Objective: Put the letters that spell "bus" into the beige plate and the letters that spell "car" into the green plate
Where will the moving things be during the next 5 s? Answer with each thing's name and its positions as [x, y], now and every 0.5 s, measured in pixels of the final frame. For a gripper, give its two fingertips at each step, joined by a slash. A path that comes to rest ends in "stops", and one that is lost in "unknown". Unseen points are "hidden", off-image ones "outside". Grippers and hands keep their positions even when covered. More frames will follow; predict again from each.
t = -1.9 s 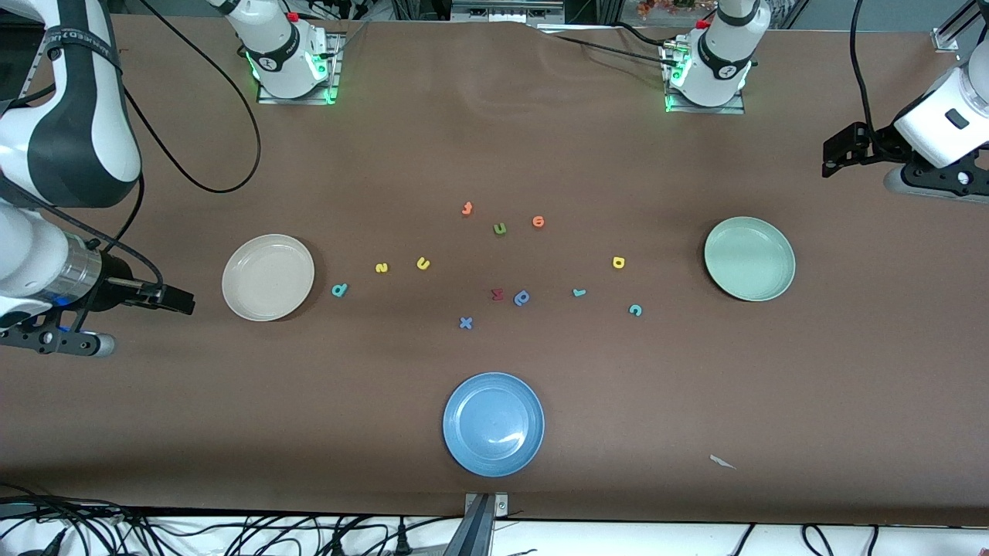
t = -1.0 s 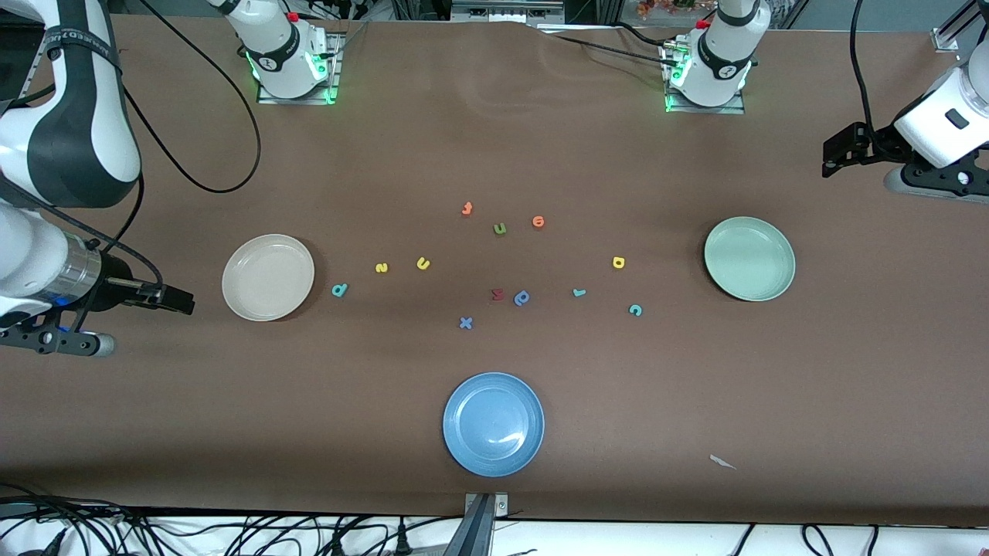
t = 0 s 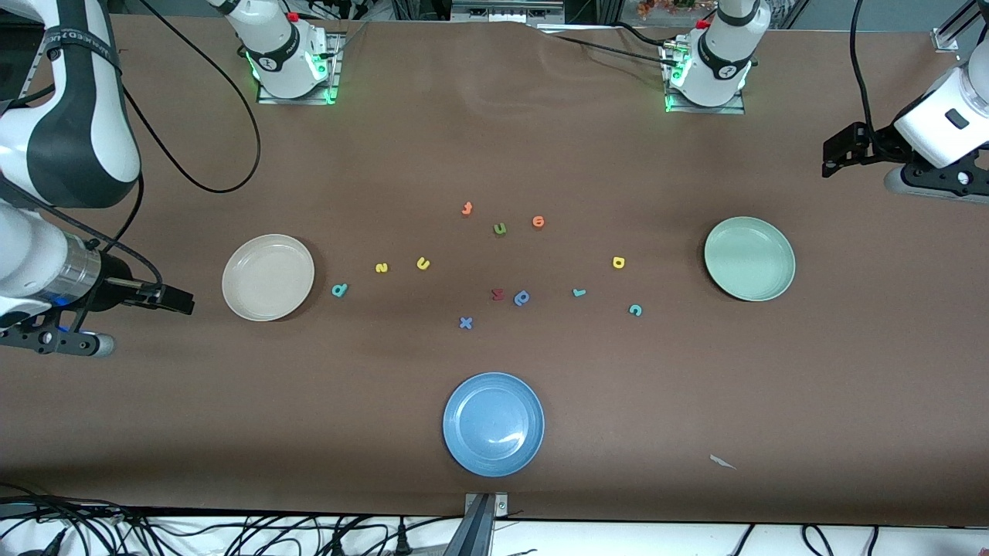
robot's right gripper: [137, 300]/[190, 308] [137, 300]/[190, 308] [137, 300]/[190, 308] [136, 300]/[190, 308] [136, 300]/[189, 308] [136, 300]/[189, 308] [136, 300]/[189, 308] [149, 299]/[202, 309] [252, 286]/[301, 298] [328, 274]/[372, 282] [355, 265]/[392, 270]

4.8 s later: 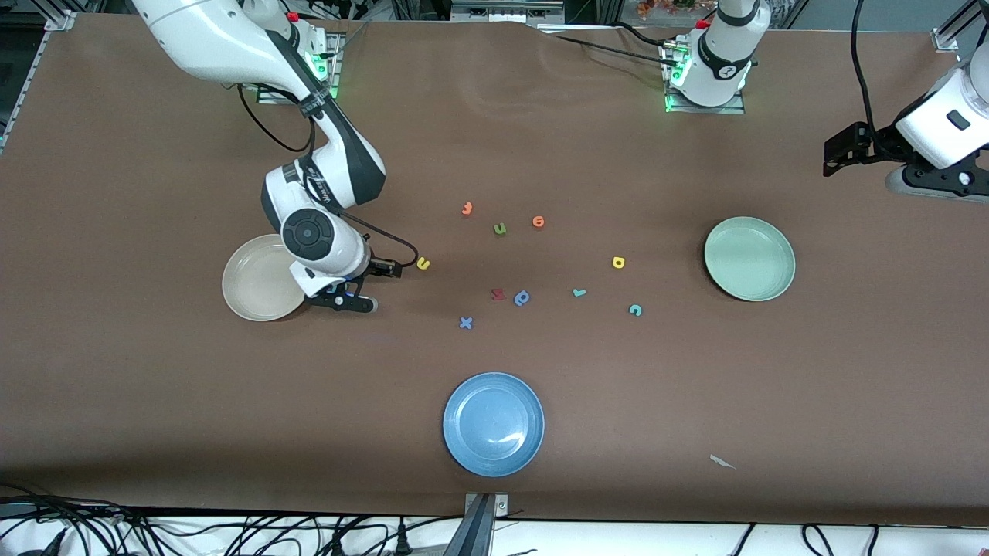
yellow letter s: hidden [382, 267] [382, 267] [382, 267] hidden hidden hidden hidden hidden hidden [253, 287]
robot's left gripper: [827, 169]/[890, 177] [838, 181]/[899, 186] [830, 189]/[890, 194] [807, 200]/[862, 206] [747, 228]/[795, 234] [678, 244]/[721, 249] [627, 236]/[668, 243] [604, 243]/[642, 249] [605, 252]/[642, 257] [605, 257]/[632, 261] [613, 260]/[624, 262]
robot's right gripper: [351, 266]/[390, 271] [362, 263]/[391, 267] [370, 264]/[395, 266] [373, 267]/[394, 268] [378, 268]/[390, 269] [332, 274]/[344, 276] [251, 286]/[264, 286] [245, 282]/[259, 283] [250, 290]/[293, 292] [307, 290]/[349, 293] [326, 284]/[363, 292]

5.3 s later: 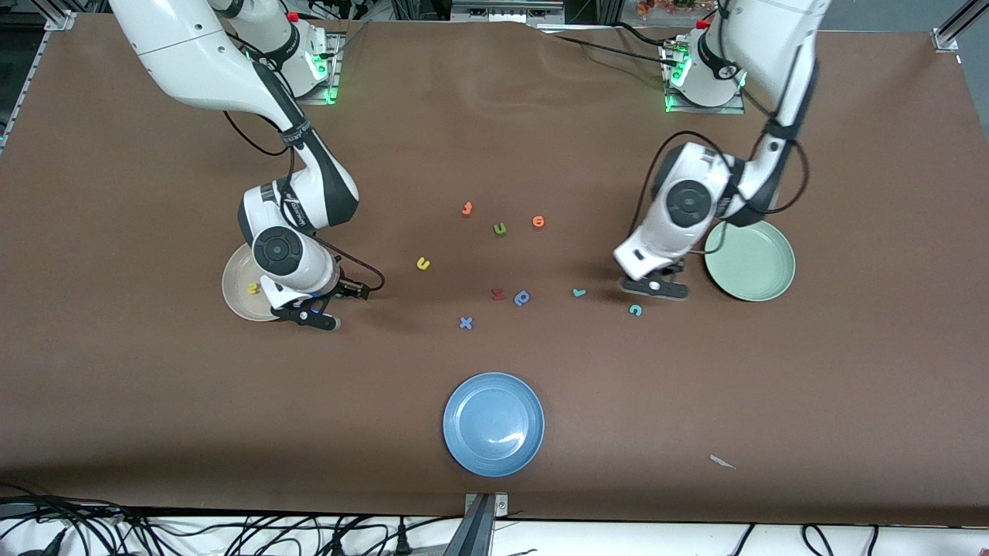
robot's left gripper: [632, 269]/[644, 271] [724, 273]/[736, 275] [726, 248]/[741, 251] [713, 261]/[741, 267] [639, 288]/[670, 296] [628, 298]/[658, 306] [619, 301]/[646, 309] [626, 305]/[637, 308] [656, 313]/[667, 316] [718, 286]/[730, 288] [751, 249]/[763, 251]
robot's right gripper: [325, 284]/[360, 293] [326, 285]/[359, 295] [337, 289]/[350, 294] [336, 291]/[347, 295] [293, 282]/[306, 285] [247, 272]/[259, 273] [250, 270]/[281, 274] [326, 263]/[370, 269] [405, 263]/[444, 274] [409, 261]/[443, 272] [414, 262]/[437, 270]

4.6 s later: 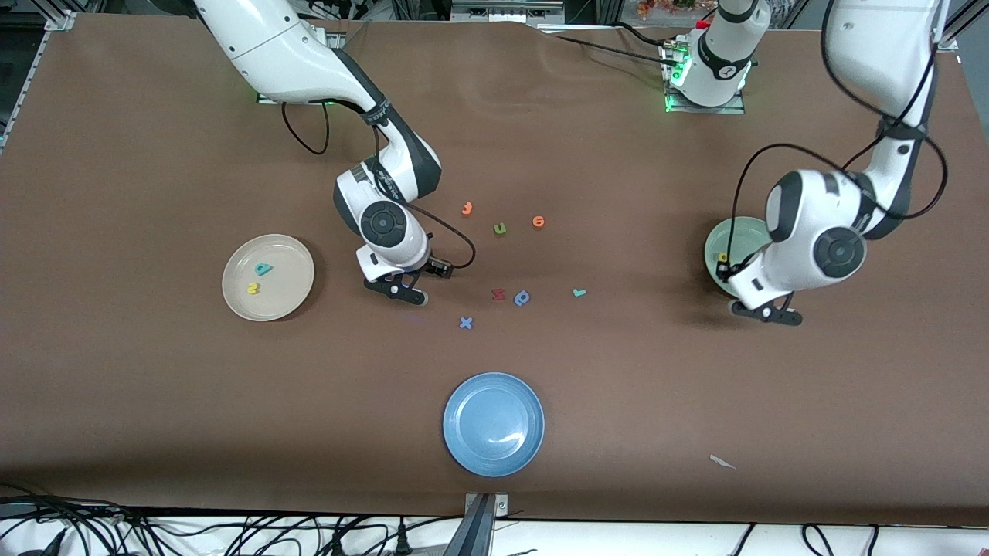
robot's left gripper: [726, 274]/[738, 277] [750, 249]/[761, 251] [745, 248]/[759, 251] [734, 246]/[766, 254] [685, 249]/[723, 262] [634, 250]/[670, 268] [630, 253]/[667, 269] [575, 257]/[613, 268] [566, 274]/[603, 281] [563, 287]/[600, 293] [563, 286]/[594, 290]
robot's right gripper: [409, 260]/[441, 271] [418, 264]/[434, 269] [418, 267]/[428, 270] [374, 275]/[385, 279] [290, 288]/[302, 289] [276, 284]/[294, 285] [228, 294]/[276, 299] [176, 293]/[230, 301] [169, 291]/[224, 298] [166, 290]/[221, 299] [163, 284]/[217, 290]

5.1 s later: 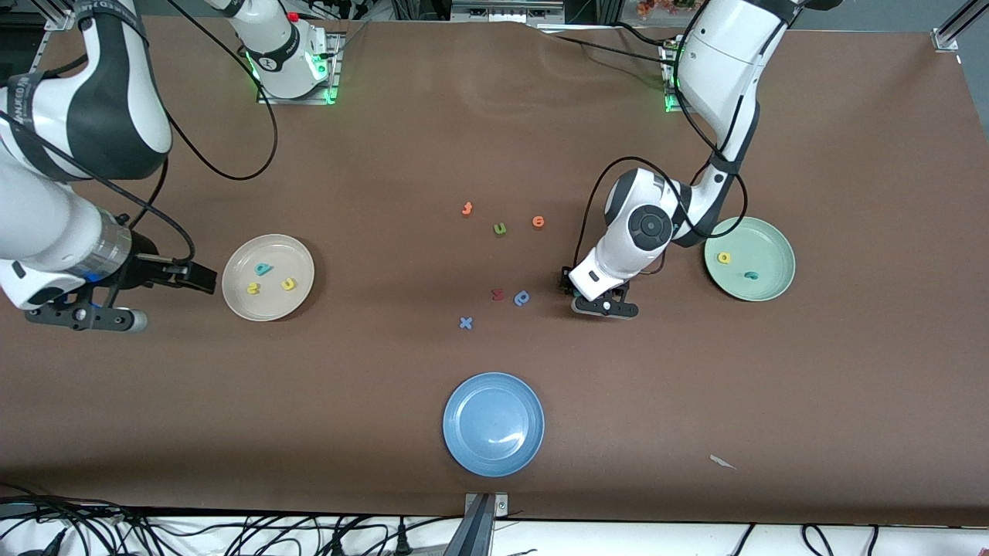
robot's left gripper: [566, 287]/[593, 291] [568, 288]/[590, 291] [570, 289]/[586, 292] [570, 289]/[586, 292] [573, 291]/[587, 293] [580, 290]/[593, 292] [622, 290]/[637, 292] [713, 270]/[728, 275] [754, 232]/[770, 237] [747, 228]/[791, 239] [765, 225]/[817, 238]
robot's right gripper: [155, 282]/[210, 288] [145, 279]/[201, 285] [148, 278]/[204, 284] [150, 278]/[205, 285] [152, 281]/[206, 291] [148, 281]/[202, 292] [144, 273]/[198, 284] [142, 263]/[196, 273] stops

